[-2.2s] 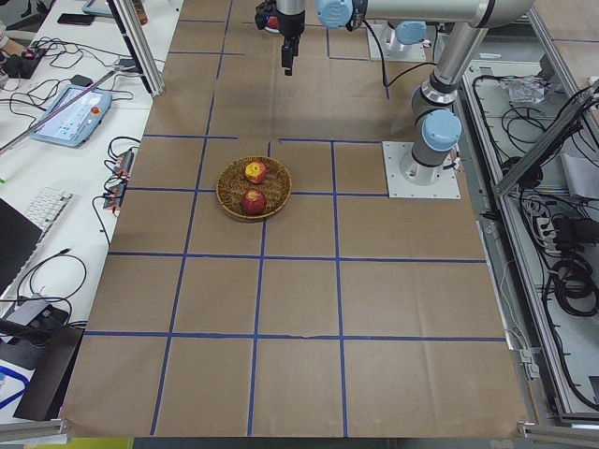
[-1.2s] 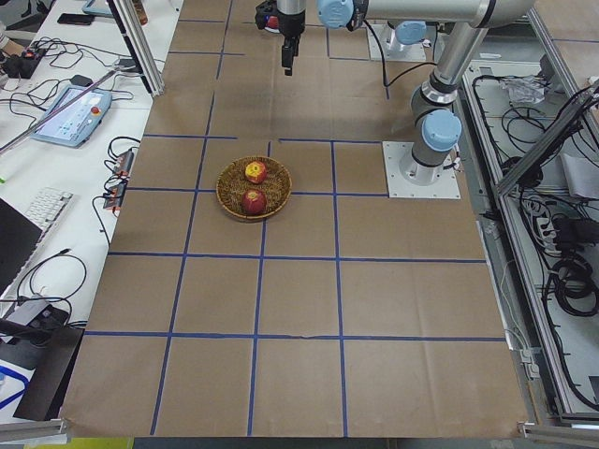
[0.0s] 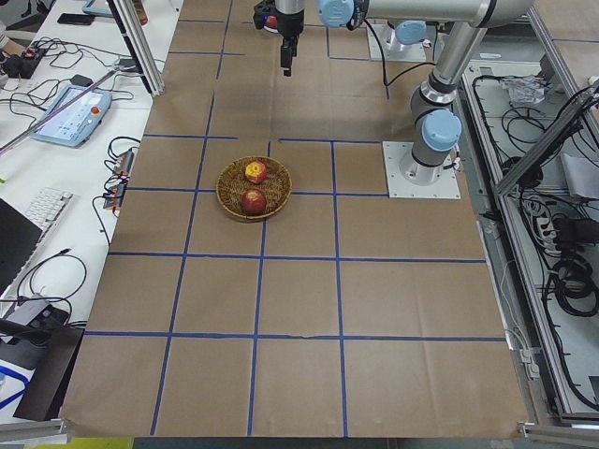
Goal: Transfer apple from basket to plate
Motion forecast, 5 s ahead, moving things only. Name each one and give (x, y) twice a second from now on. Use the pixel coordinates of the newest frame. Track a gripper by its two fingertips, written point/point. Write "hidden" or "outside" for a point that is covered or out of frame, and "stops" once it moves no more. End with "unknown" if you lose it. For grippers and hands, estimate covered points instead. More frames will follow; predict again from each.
red-yellow apple: (256, 172) (256, 172) (256, 172) (256, 172) (256, 172) (256, 172) (256, 172) (256, 172) (256, 171) (256, 158) (258, 115)
robot's left gripper: (288, 76)/(293, 58) (288, 75)/(294, 57) (289, 87)/(293, 71) (275, 121)/(281, 104) (257, 145)/(266, 128) (247, 162)/(256, 144) (242, 174)/(251, 156) (251, 179)/(260, 160) (254, 180)/(262, 163) (252, 170)/(257, 159) (255, 128)/(258, 118)

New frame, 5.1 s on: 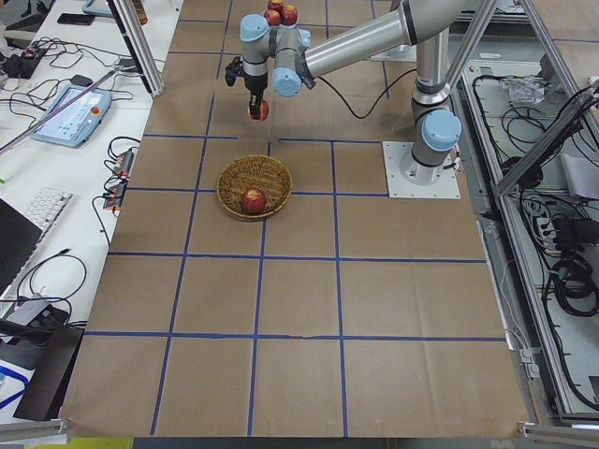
red-yellow apple: (258, 109) (268, 85) (269, 83) (270, 84) stops
robot's left gripper: (256, 121)/(259, 112) (269, 92)/(270, 83) (271, 89)/(272, 80) (270, 94)/(270, 86) (270, 95)/(271, 84) (266, 81)/(268, 65) (279, 59)/(282, 42) (291, 62)/(296, 43) (291, 66)/(296, 47) (286, 67)/(292, 48) (286, 66)/(292, 48)
robot's right gripper: outside outside outside outside outside outside outside outside (270, 29)/(273, 15) (267, 62)/(270, 48) (267, 85)/(270, 71)

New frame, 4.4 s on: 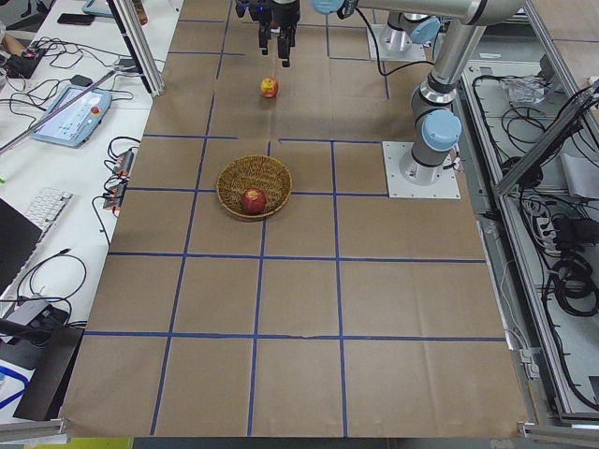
red-yellow apple: (270, 88) (270, 88) (269, 88) (269, 88) (268, 87) (268, 87) (269, 88) (269, 88) (271, 64) (272, 36) (273, 8)
robot's right gripper: (267, 54)/(270, 40) (267, 82)/(270, 68) (269, 92)/(272, 77) (270, 96)/(272, 83) (266, 94)/(268, 84) (264, 88)/(266, 78) (266, 90)/(268, 80) (267, 92)/(269, 83) (263, 79)/(265, 71) (264, 35)/(265, 27) (273, 5)/outside

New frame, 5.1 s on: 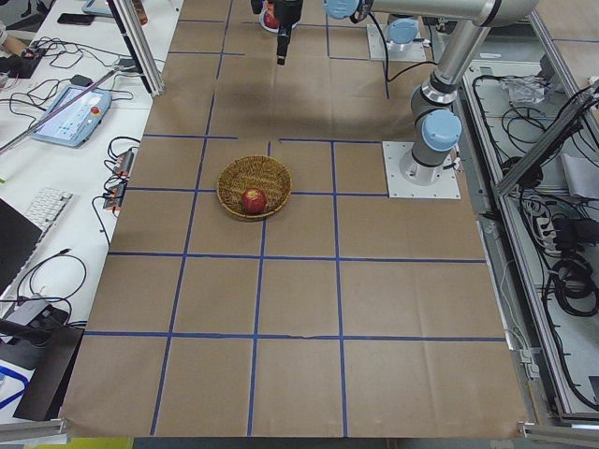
robot's right gripper: (274, 3)/outside outside outside outside (278, 4)/outside (278, 3)/outside outside outside outside outside outside

